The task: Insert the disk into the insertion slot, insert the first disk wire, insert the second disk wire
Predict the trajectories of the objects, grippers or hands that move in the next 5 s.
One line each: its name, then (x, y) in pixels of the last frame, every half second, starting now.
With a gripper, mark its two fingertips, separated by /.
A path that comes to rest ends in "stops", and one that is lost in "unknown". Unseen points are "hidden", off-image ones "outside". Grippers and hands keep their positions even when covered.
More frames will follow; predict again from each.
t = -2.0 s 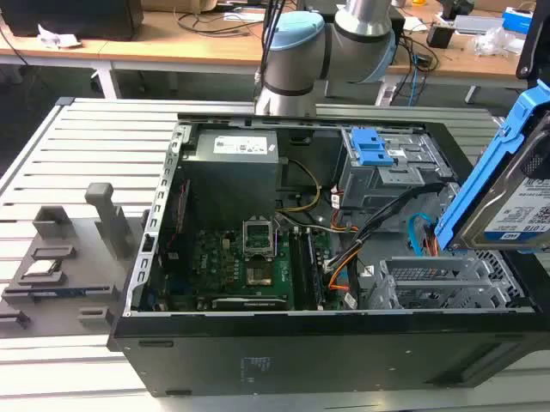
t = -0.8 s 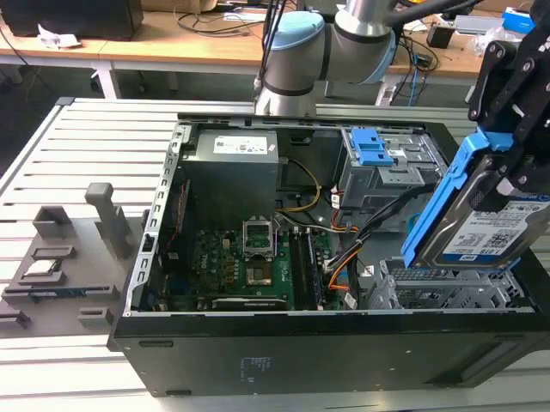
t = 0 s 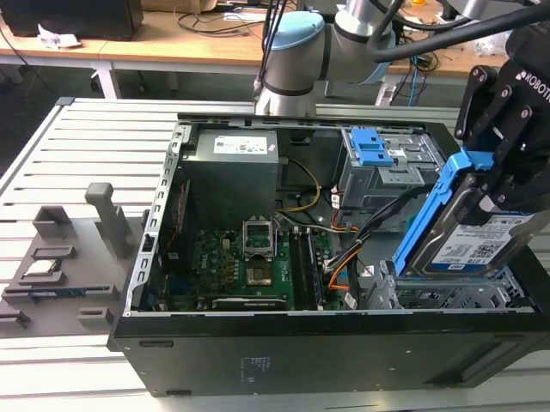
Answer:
hard disk in blue caddy: (480, 216) (474, 217) (470, 223) (465, 231) (460, 238) (457, 243) (451, 252) (431, 279) (427, 284) stops
gripper: (375, 218)/(382, 241) (371, 218)/(378, 240) (369, 223)/(376, 246) (367, 232)/(373, 254) (364, 238)/(370, 260) (362, 245)/(368, 267) (361, 246)/(367, 268) (361, 243)/(368, 271) (362, 251)/(366, 264) (364, 257)/(364, 258) (364, 257)/(364, 258)

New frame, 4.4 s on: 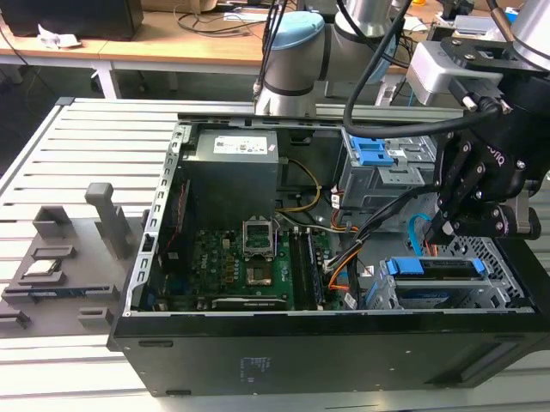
gripper: (364, 257)/(364, 258) (364, 257)/(364, 258) (369, 257)/(369, 258) (386, 252)/(386, 253) (396, 240)/(396, 241) (393, 236)/(393, 236) (389, 233)/(390, 233) (389, 234)/(389, 235) (387, 228)/(392, 241) (387, 232)/(391, 245) (386, 237)/(391, 250)

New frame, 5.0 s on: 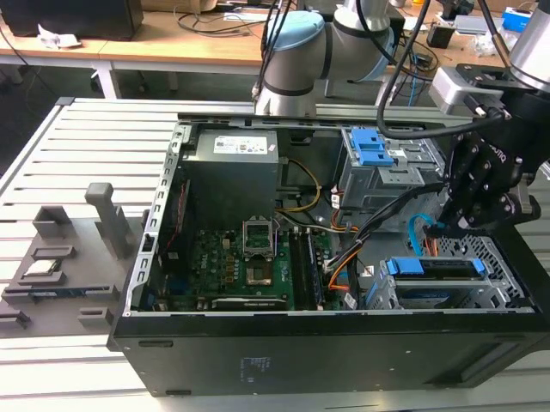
multicoloured power cable: (432, 243) (434, 243) (436, 244) (438, 244) (440, 245) stops
gripper: (386, 237)/(391, 250) (388, 241)/(389, 246) (392, 253)/(394, 258) (395, 264)/(397, 269) (397, 268)/(399, 273) (398, 268)/(400, 273) (397, 271)/(398, 276) (396, 271)/(398, 276) (398, 263)/(402, 273) (407, 250)/(407, 251) (409, 247)/(409, 247)

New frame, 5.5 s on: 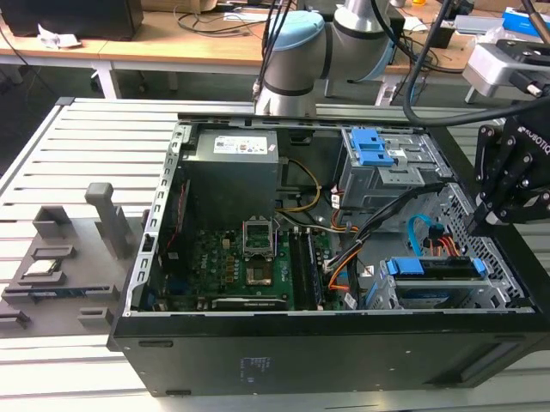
gripper: (409, 247)/(409, 247) (409, 247)/(409, 247) (409, 247)/(409, 247) (404, 239)/(409, 253) (386, 232)/(391, 246) (367, 236)/(372, 250) (364, 240)/(368, 254) (366, 245)/(367, 249) (368, 257)/(370, 261) (373, 264)/(374, 269) (376, 267)/(378, 271)

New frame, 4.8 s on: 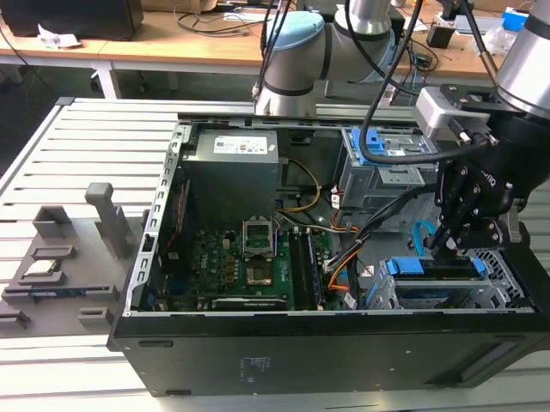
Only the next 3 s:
gripper: (377, 266)/(378, 270) (377, 268)/(378, 273) (377, 269)/(378, 274) (376, 271)/(378, 275) (379, 260)/(382, 270) (385, 251)/(385, 252) (385, 251)/(385, 251)

